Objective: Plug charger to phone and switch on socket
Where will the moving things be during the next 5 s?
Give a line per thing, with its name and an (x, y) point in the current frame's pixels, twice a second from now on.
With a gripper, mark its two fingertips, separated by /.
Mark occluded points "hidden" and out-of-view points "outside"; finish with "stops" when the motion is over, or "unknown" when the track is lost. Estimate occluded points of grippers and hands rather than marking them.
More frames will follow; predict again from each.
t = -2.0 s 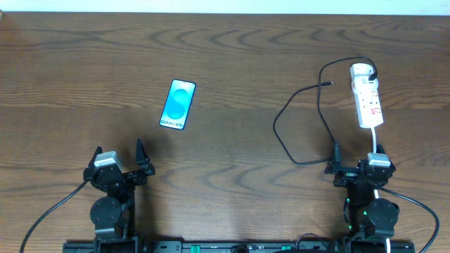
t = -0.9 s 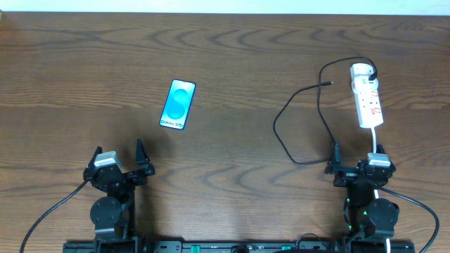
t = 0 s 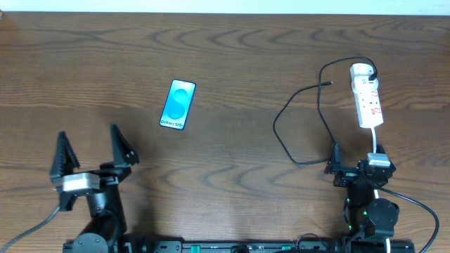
robot's left gripper: (65, 133)/(113, 125) (61, 39)/(114, 37) (127, 46)/(167, 49) (144, 72)/(178, 75) (152, 87)/(183, 92) (161, 96)/(189, 104) (166, 94)/(193, 103) (170, 92)/(197, 102) (170, 96)/(197, 105) (168, 100)/(196, 104) (166, 101)/(195, 105)

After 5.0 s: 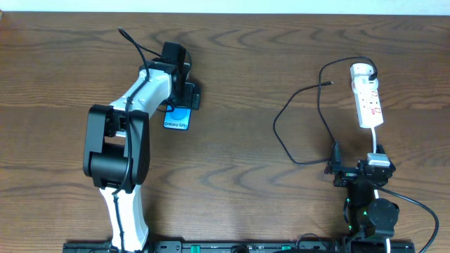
smartphone with blue screen: (179, 105) (179, 105) (184, 104) (192, 101) (201, 98) (223, 96) (250, 93) (264, 94) (257, 88) (247, 82) (247, 82)
robot's left gripper: (166, 101)/(195, 105) (168, 104)/(193, 107) (171, 104)/(191, 106) (174, 109)/(195, 110) (193, 98)/(213, 95) (219, 100)/(236, 92) (256, 100)/(275, 89) (257, 98)/(274, 83) (248, 91)/(259, 73) (243, 89)/(252, 70) (244, 90)/(252, 69)
robot's right gripper: (336, 142)/(376, 145) (336, 142)/(376, 145) (336, 142)/(376, 145) (336, 142)/(376, 145) (336, 142)/(376, 145) (336, 142)/(376, 145) (336, 142)/(376, 145) (336, 142)/(376, 145) (336, 142)/(376, 145) (333, 142)/(371, 144) (334, 139)/(348, 147)

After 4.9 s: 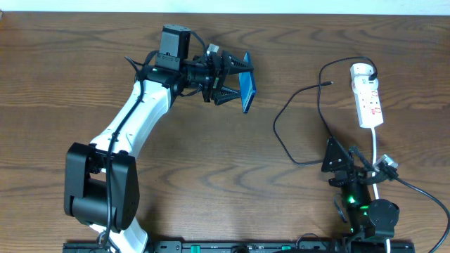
smartphone with blue screen: (247, 82) (247, 82) (247, 81) (247, 81) (247, 81) (247, 81) (247, 81) (247, 81) (295, 94) (296, 101) (264, 101)
robot's left gripper: (244, 90)/(252, 69) (244, 90)/(252, 69) (244, 88)/(252, 67) (244, 88)/(252, 67) (244, 88)/(252, 67) (244, 88)/(252, 67) (244, 88)/(252, 67) (244, 88)/(253, 67) (215, 62)/(220, 38) (166, 115)/(191, 99) (124, 174)/(155, 154)
robot's right gripper: (332, 139)/(349, 147) (331, 140)/(348, 147) (325, 135)/(355, 137) (291, 117)/(319, 115) (267, 115)/(296, 112) (240, 89)/(270, 91) (245, 86)/(260, 87) (251, 87)/(251, 87) (296, 92)/(296, 92) (314, 115)/(314, 115) (271, 110)/(271, 110)

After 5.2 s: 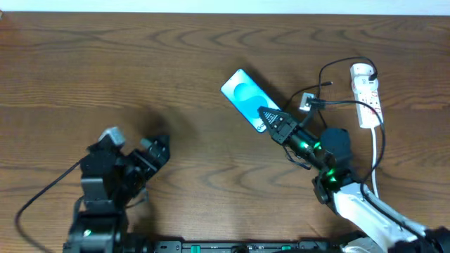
smartphone with blue screen: (251, 100) (234, 112) (222, 117) (219, 117) (218, 114) (216, 114) (213, 120) (209, 127) stops
robot's left gripper: (149, 149)/(168, 132) (197, 123)/(203, 110) (214, 114)/(216, 102) (220, 116)/(218, 102) (221, 115)/(220, 107) (221, 113)/(220, 110) (219, 112)/(219, 111) (212, 125)/(212, 124) (211, 126)/(211, 125) (215, 128)/(215, 127) (215, 128)/(215, 127)
robot's right gripper: (260, 109)/(260, 109) (245, 118)/(245, 118) (232, 125)/(232, 125) (230, 124)/(230, 124) (228, 124)/(228, 124) (226, 124)/(226, 124) (219, 130)/(220, 135) (219, 146)/(231, 151) (230, 139)/(252, 145) (255, 107)/(287, 116) (268, 86)/(300, 97)

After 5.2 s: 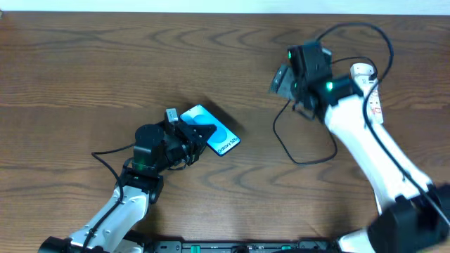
smartphone with blue screen: (210, 130) (210, 130) (210, 130) (210, 130) (210, 130) (210, 130) (210, 130) (210, 130) (212, 129) (216, 124) (223, 115)
black charger cable: (319, 108) (319, 108) (316, 108) (315, 116) (316, 118) (319, 117) (317, 117) (315, 118) (316, 120) (320, 122) (317, 130)
robot's left gripper: (215, 128)/(215, 127) (214, 128)/(215, 127) (214, 128)/(215, 127) (214, 128)/(215, 127) (214, 128)/(215, 127) (214, 128)/(215, 127) (214, 128)/(215, 127) (214, 128)/(215, 127) (217, 129)/(217, 128) (220, 122)/(221, 122) (234, 104)/(234, 104)
robot's right gripper: (280, 77)/(308, 90) (277, 76)/(298, 90) (281, 89)/(289, 95) (265, 130)/(275, 131) (268, 101)/(291, 111) (283, 94)/(297, 102) (277, 98)/(287, 102) (279, 102)/(279, 102) (260, 115)/(260, 115) (283, 115)/(283, 115) (275, 165)/(275, 165)

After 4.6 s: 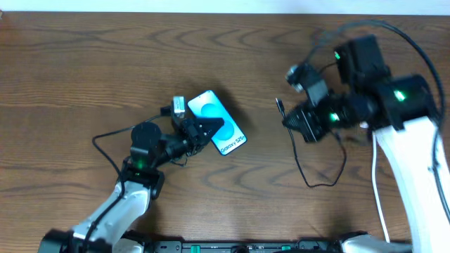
smartphone with blue screen: (217, 122) (224, 113) (229, 107) stops
black charger cable: (321, 123) (316, 131) (313, 137) stops
robot's left gripper: (222, 121)/(223, 120) (235, 106)/(235, 106) stops
robot's right gripper: (287, 122)/(287, 122) (268, 169)/(268, 169) (255, 160)/(255, 160) (255, 159)/(255, 159) (254, 158)/(254, 158) (253, 158)/(253, 158) (253, 157)/(253, 157) stops

